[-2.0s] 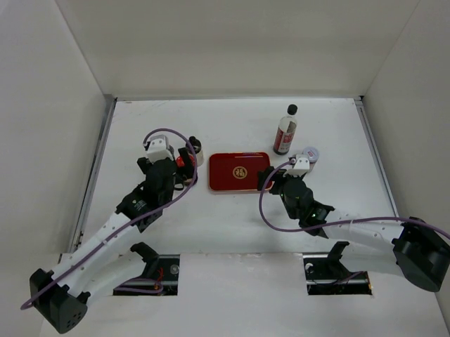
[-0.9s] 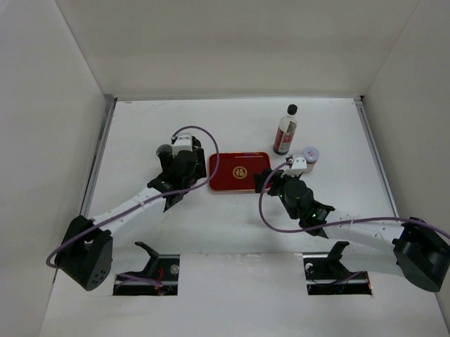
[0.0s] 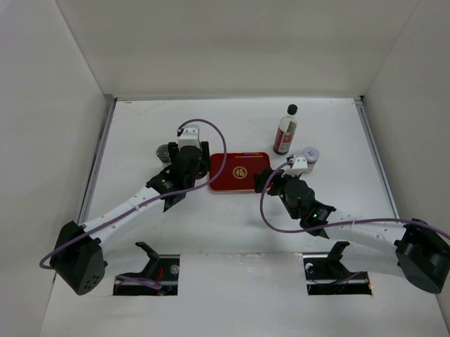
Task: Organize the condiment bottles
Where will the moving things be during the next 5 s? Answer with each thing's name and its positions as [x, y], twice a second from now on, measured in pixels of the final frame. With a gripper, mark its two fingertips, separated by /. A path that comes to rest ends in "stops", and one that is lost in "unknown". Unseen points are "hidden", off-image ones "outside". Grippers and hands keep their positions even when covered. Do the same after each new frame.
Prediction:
robot's left gripper: [185, 154]/[204, 154] [214, 145]/[231, 147] [214, 143]/[236, 146] [176, 136]/[203, 131] [158, 149]/[181, 142] [153, 152]/[175, 143] [151, 151]/[169, 143] [149, 153]/[171, 144] [156, 155]/[171, 149] [177, 154]/[195, 152] [238, 158]/[255, 162]
robot's right gripper: [255, 173]/[276, 172] [264, 167]/[285, 168] [263, 168]/[285, 169] [263, 168]/[285, 169] [261, 171]/[282, 171] [260, 172]/[281, 172] [260, 172]/[281, 172] [260, 172]/[281, 172] [259, 172]/[280, 172] [260, 171]/[281, 171] [291, 158]/[310, 165]

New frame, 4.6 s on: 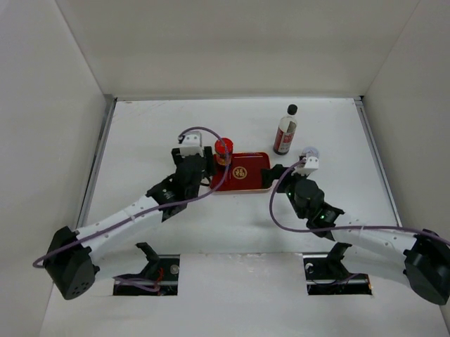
robot's left gripper: [191, 157]/[209, 156] [244, 155]/[260, 159] [240, 145]/[255, 148] [238, 141]/[259, 145] [240, 125]/[256, 126] [178, 134]/[198, 130] [185, 147]/[202, 144] [188, 153]/[203, 153] [240, 155]/[256, 159] [265, 146]/[280, 152] [259, 140]/[273, 146]
robot's right gripper: [262, 168]/[283, 169] [295, 158]/[314, 166] [290, 163]/[309, 170] [288, 163]/[307, 170] [288, 163]/[307, 170] [283, 167]/[301, 172] [280, 168]/[300, 173] [279, 168]/[299, 173] [301, 165]/[308, 167] [306, 167]/[312, 170] [302, 169]/[310, 173]

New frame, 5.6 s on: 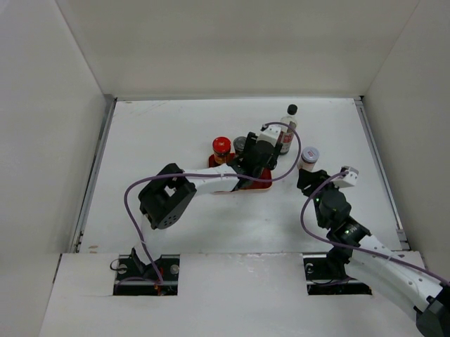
tall bottle with red label: [285, 131] [285, 131] [285, 131] [285, 131] [286, 131] [288, 130] [256, 140] [231, 153] [226, 164] stops
robot's left gripper: [256, 146]/[271, 152] [256, 143]/[280, 152] [249, 120]/[264, 123] [167, 158]/[172, 155] [168, 163]/[175, 159] [166, 163]/[178, 156] [160, 166]/[180, 154] [155, 170]/[174, 156] [157, 171]/[176, 157] stops
robot's right gripper: [301, 169]/[310, 173] [300, 168]/[311, 173] [299, 170]/[300, 171] [285, 111]/[305, 117] [285, 108]/[306, 111] [293, 109]/[302, 110] [279, 95]/[289, 94] [221, 130]/[230, 126] [218, 146]/[226, 142] [215, 146]/[235, 140] [249, 134]/[269, 132]

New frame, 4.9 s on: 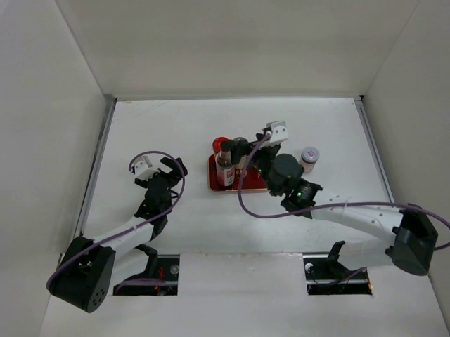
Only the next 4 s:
white-lidded spice jar: [308, 159] hidden [308, 159] [305, 163] [289, 170] [259, 173] [254, 173] stops
robot's left gripper: [160, 171]/[179, 158] [162, 172]/[181, 159] [164, 171]/[183, 159] [164, 171]/[183, 159] [164, 172]/[184, 160] [165, 172]/[184, 160] [170, 169]/[190, 158] [171, 162]/[192, 150] [162, 160]/[185, 147]
robot's right gripper: [231, 138]/[256, 133] [305, 133]/[327, 144] [303, 145]/[323, 155] [302, 148]/[317, 155] [288, 158]/[304, 163] [248, 166]/[265, 166] [243, 163]/[261, 163] [257, 152]/[281, 154] [289, 157]/[310, 165]

